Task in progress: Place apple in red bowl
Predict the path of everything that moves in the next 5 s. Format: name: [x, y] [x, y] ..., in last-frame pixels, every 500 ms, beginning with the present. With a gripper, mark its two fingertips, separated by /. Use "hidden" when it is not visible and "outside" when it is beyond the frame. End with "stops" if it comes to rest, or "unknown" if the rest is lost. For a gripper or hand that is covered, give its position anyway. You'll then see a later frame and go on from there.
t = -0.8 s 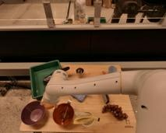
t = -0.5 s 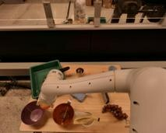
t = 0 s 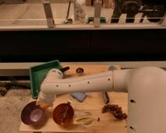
orange-red apple: [45, 104] [46, 105] [51, 106] [55, 108] [58, 110] [59, 114] [60, 117] [61, 119] stops
robot's right gripper: [44, 104]/[43, 104] [47, 106]/[45, 106] [57, 107]/[54, 107] [64, 110]/[49, 108] [66, 108]/[45, 106] [65, 106]/[44, 103] stops

